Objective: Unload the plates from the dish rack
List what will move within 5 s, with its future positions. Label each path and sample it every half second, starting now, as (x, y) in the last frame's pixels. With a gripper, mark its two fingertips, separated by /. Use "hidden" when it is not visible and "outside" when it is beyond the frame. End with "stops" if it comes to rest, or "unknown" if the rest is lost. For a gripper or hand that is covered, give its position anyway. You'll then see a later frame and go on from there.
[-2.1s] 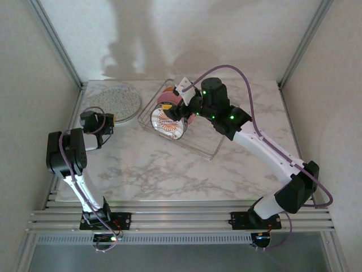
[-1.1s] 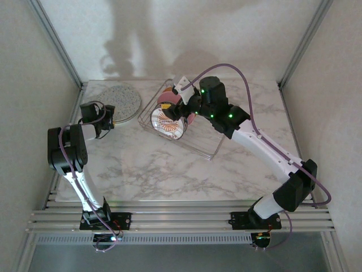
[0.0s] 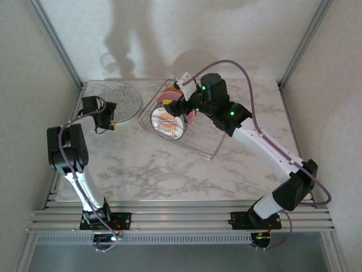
robot's left gripper: (115, 122)/(117, 108) (115, 124)/(117, 108) (123, 102)/(128, 86) (150, 94)/(162, 86) (151, 98)/(163, 90) stops
robot's right gripper: (165, 101)/(178, 86) (183, 91)/(198, 80) (194, 92)/(208, 84) (192, 96)/(199, 92) (189, 96)/(196, 91) (188, 96)/(194, 92) (188, 96)/(193, 92) (189, 95)/(191, 93) (188, 93)/(189, 92) (188, 92)/(189, 91) (189, 87)/(189, 86)

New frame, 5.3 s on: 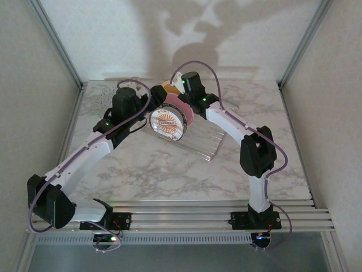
orange plate: (177, 98) (177, 93) (178, 86) (188, 75) (196, 70) (199, 68) (181, 71) (158, 75) (133, 102) (117, 132) (121, 143)
robot's left gripper: (152, 98)/(164, 90) (152, 98)/(164, 90) (152, 98)/(164, 89) (155, 98)/(167, 90) (175, 88)/(186, 80) (184, 83)/(192, 77) (187, 82)/(187, 82) (163, 88)/(164, 87) (117, 125)/(117, 125) (114, 163)/(114, 163) (117, 169)/(117, 169)
robot's right gripper: (187, 86)/(188, 85) (189, 81)/(190, 81) (192, 74)/(193, 73) (203, 65)/(204, 65) (230, 58)/(231, 58) (223, 67)/(224, 67) (225, 67)/(226, 67) (203, 68)/(219, 65) (181, 92)/(192, 82) (170, 115)/(177, 99) (167, 134)/(171, 115)

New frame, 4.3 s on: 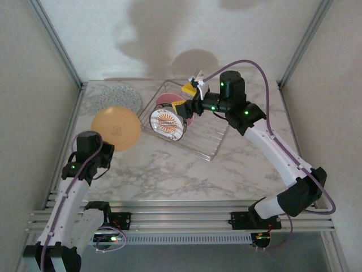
orange plate: (116, 128) (119, 139) (123, 149) stops
pink plate: (175, 110) (175, 110) (175, 110) (175, 110) (175, 110) (175, 110) (175, 110) (175, 110) (174, 110) (173, 109) (177, 100)
robot's left gripper: (111, 148)/(111, 147) (116, 169)/(116, 168) (119, 169)/(119, 166) (118, 174)/(120, 160) (108, 165)/(110, 146) (112, 117)/(121, 100) (134, 98)/(147, 87) stops
robot's right gripper: (173, 104)/(182, 90) (166, 132)/(170, 113) (167, 133)/(171, 115) (170, 121)/(178, 104) (176, 104)/(189, 93) (180, 102)/(191, 92) (180, 99)/(188, 91) (179, 100)/(186, 93) (178, 99)/(181, 96) (177, 98)/(179, 96) (181, 90)/(183, 88)

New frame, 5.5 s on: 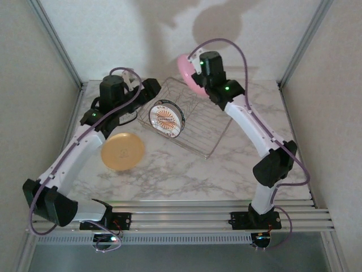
pink plate: (194, 75) (198, 70) (195, 71) (195, 74) (153, 87) (123, 124) (121, 150) stops
robot's left gripper: (147, 94)/(159, 85) (172, 93)/(184, 86) (177, 92)/(182, 89) (177, 88)/(178, 88) (139, 101)/(139, 100) (114, 148)/(114, 147) (115, 168)/(115, 168) (116, 166)/(117, 166) (117, 168)/(117, 167) (118, 169)/(119, 163) (115, 168)/(117, 157)
robot's right gripper: (203, 67)/(205, 65) (212, 64)/(216, 64) (206, 69)/(209, 69) (203, 73)/(214, 72) (188, 91)/(203, 80) (170, 124)/(177, 106) (168, 135)/(173, 115) (168, 135)/(173, 115) (168, 134)/(173, 114) (168, 133)/(173, 113) (165, 131)/(171, 112)

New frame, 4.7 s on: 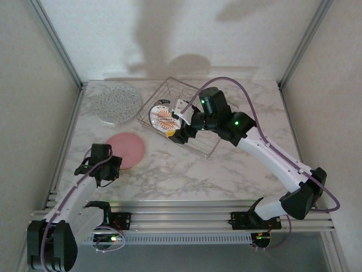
white plate with green lettered rim: (169, 116) (169, 116) (169, 116) (169, 116) (169, 116) (169, 116) (169, 116) (169, 116) (171, 113) (174, 109) (185, 94)
robot's left gripper: (118, 169)/(119, 162) (112, 164)/(114, 150) (110, 123)/(114, 109) (148, 95)/(159, 88) (154, 97)/(166, 91) stops
robot's right gripper: (167, 133)/(173, 114) (166, 126)/(174, 108) (180, 105)/(192, 96) (181, 112)/(189, 107) (177, 110)/(183, 106) (176, 108)/(180, 105) (176, 109)/(179, 106) (177, 110)/(178, 108) (177, 108)/(178, 107) (179, 104)/(180, 103) (194, 88)/(194, 87)

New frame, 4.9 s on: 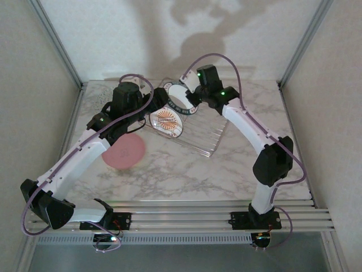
white plate with green lettered rim: (180, 99) (202, 74) (193, 69) (187, 74) (184, 76) (170, 91) (149, 118) (129, 145) (123, 151) stops
robot's left gripper: (153, 99)/(165, 93) (165, 98)/(176, 91) (175, 98)/(183, 90) (178, 91)/(180, 88) (177, 89)/(177, 89) (160, 99)/(160, 98) (126, 133)/(126, 133) (124, 163)/(124, 162) (124, 162)/(124, 162) (124, 162)/(124, 161) (124, 163)/(123, 151)
robot's right gripper: (189, 91)/(190, 90) (216, 71)/(217, 71) (212, 70)/(213, 70) (206, 74)/(207, 75) (204, 77)/(207, 79) (194, 82)/(206, 79) (175, 102)/(184, 89) (173, 109)/(181, 95) (173, 111)/(181, 97) (172, 114)/(178, 100) (171, 116)/(176, 102)

